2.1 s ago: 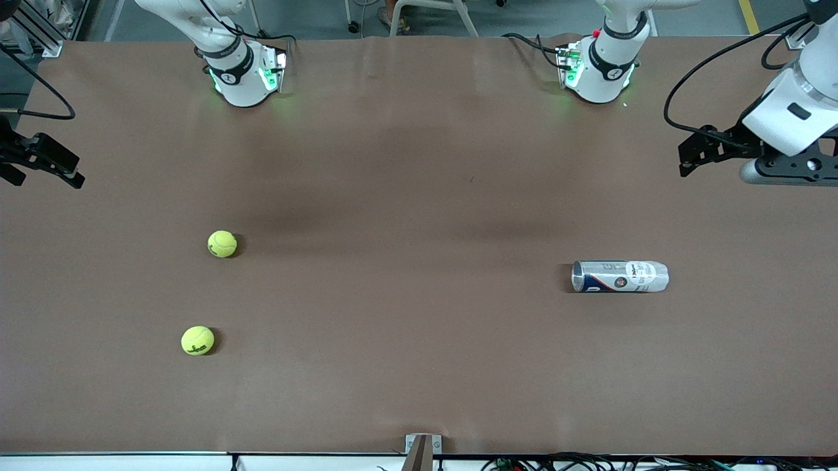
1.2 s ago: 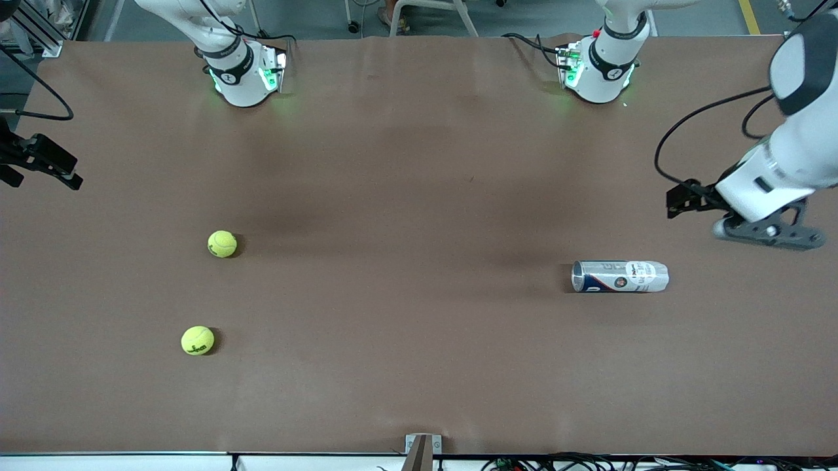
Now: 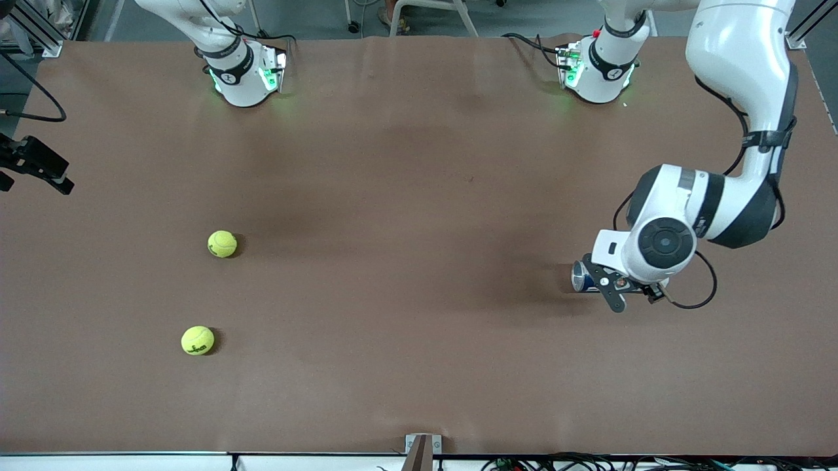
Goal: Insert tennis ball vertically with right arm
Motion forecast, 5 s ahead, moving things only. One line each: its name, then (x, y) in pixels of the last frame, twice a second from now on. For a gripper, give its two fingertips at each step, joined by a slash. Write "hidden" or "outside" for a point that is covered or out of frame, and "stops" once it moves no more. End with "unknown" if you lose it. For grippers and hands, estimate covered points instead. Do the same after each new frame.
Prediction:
clear tennis ball can: (619, 276) (619, 276) (619, 276) (619, 276) (619, 276) (615, 279) (540, 273) (469, 270) (429, 267) (420, 262) (419, 264)
robot's left gripper: (621, 254)/(644, 288) (613, 264)/(625, 299) (616, 265)/(623, 300) (617, 259)/(623, 294) (615, 264)/(618, 294) (610, 269)/(612, 293) (539, 259)/(539, 286) (466, 262)/(469, 291) (426, 255)/(429, 285) (412, 250)/(414, 279) (414, 254)/(416, 283)
robot's right gripper: (13, 187)/(68, 190) (6, 187)/(62, 191) (4, 186)/(60, 191) (5, 187)/(61, 191) (10, 187)/(66, 191) (8, 187)/(64, 191) (11, 188)/(66, 192) (50, 196)/(103, 196) (106, 210)/(151, 210) (171, 229)/(209, 228) (194, 231)/(228, 229)

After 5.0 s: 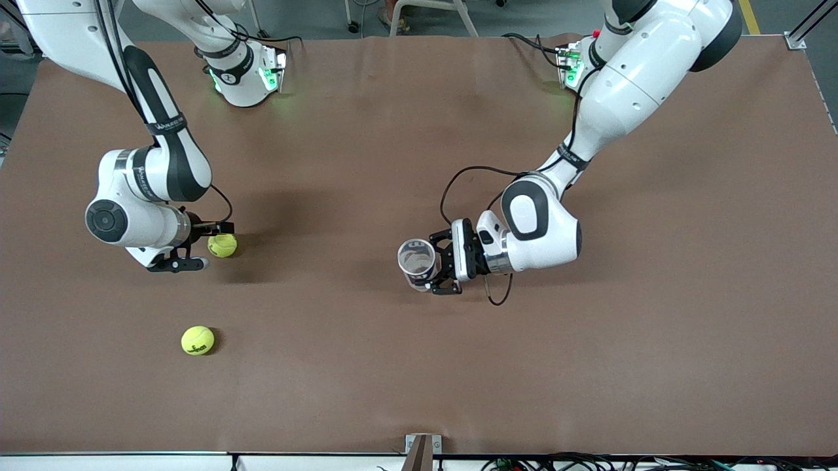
yellow tennis ball: (223, 243) (223, 243) (223, 243) (223, 243) (220, 245) (224, 249) (286, 251) (351, 258) (393, 260) (409, 255) (414, 263)
robot's right gripper: (194, 231)/(228, 229) (199, 238)/(232, 237) (202, 240)/(233, 238) (203, 240)/(234, 239) (208, 241)/(231, 241) (199, 249)/(222, 249) (252, 254)/(273, 251) (348, 257)/(370, 250) (389, 253)/(410, 247) (395, 249)/(418, 244) (372, 256)/(407, 252)

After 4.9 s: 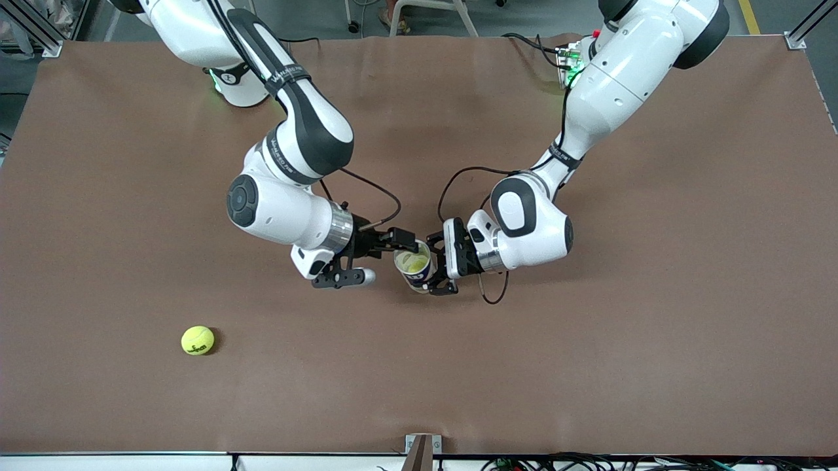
robot's right gripper: (380, 253)/(415, 248) (235, 298)/(273, 301) (194, 322)/(233, 320) (175, 335)/(213, 328) (172, 344)/(210, 335) (173, 346)/(210, 336) (172, 349)/(208, 338) (172, 351)/(208, 340) (175, 350)/(210, 339) (177, 349)/(209, 339) (183, 346)/(208, 337)

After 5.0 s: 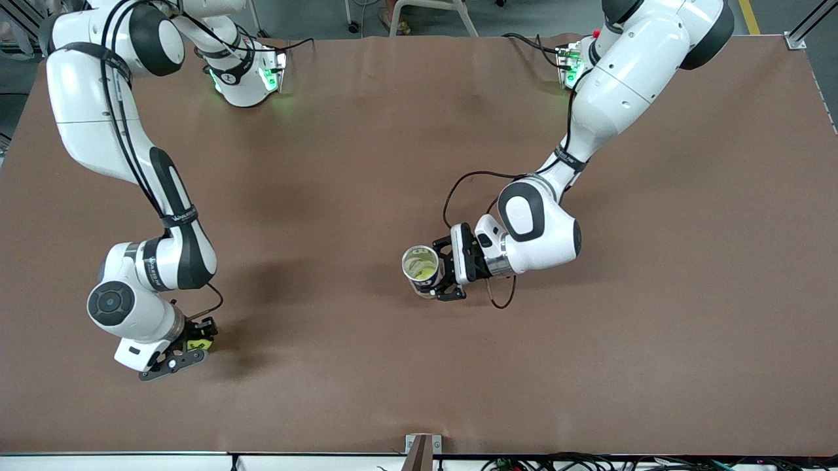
yellow tennis ball: (198, 339) (249, 320) (362, 272) (392, 257) (402, 259) (411, 262) (421, 264) (426, 268) stops
robot's left gripper: (419, 261)/(422, 290) (419, 261)/(421, 290) (419, 261)/(421, 290) (419, 261)/(421, 290) (419, 261)/(421, 290) (419, 261)/(421, 290) (419, 261)/(422, 290) (421, 261)/(424, 292) (433, 263)/(437, 300) (442, 262)/(446, 298) (478, 272)/(484, 308)
robot's right gripper: (183, 346)/(208, 337) (237, 328)/(260, 321) (349, 275)/(374, 277) (380, 258)/(405, 262) (397, 258)/(421, 263) (399, 261)/(423, 267) (398, 258)/(430, 265) (378, 270)/(414, 279) (277, 261)/(320, 267) (144, 251)/(187, 262) (2, 212)/(56, 219)

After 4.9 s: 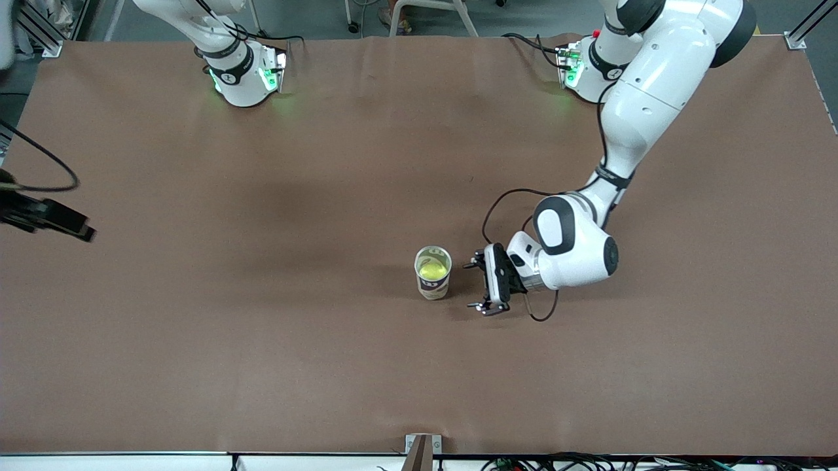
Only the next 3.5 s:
robot's left gripper: (464, 269)/(469, 305) (514, 274)/(528, 311) (553, 263)/(592, 284) (633, 234)/(687, 235) (687, 176)/(744, 173) (689, 160)/(745, 155) (693, 161)/(748, 157) (704, 159)/(758, 154)
robot's right gripper: (40, 228)/(91, 236) outside/(44, 203) outside/(45, 195) outside/(48, 195) (14, 180)/(67, 185) (6, 176)/(60, 181) (11, 177)/(65, 181) (18, 178)/(72, 181)

